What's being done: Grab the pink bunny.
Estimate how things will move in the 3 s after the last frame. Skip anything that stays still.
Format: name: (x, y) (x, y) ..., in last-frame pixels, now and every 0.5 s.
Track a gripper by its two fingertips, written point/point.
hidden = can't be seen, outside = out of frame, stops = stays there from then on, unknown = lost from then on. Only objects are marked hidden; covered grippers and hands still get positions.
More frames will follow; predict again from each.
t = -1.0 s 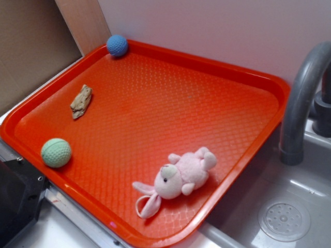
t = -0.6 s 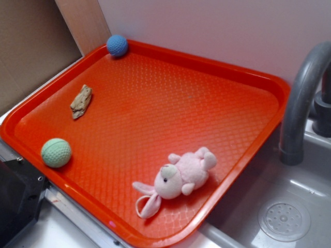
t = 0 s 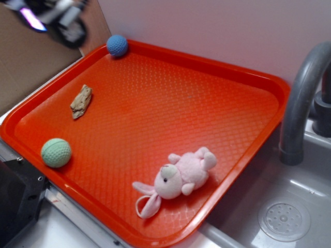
pink plush bunny: (179, 178) (179, 178) (179, 178) (179, 178) (171, 152) (148, 93) (126, 33)
robot's right gripper: (55, 33)/(80, 44) (131, 90)/(154, 115) (155, 139)/(175, 173) (162, 166)/(177, 204) (163, 171)/(176, 200) (144, 129)/(159, 152) (108, 44)/(128, 53)

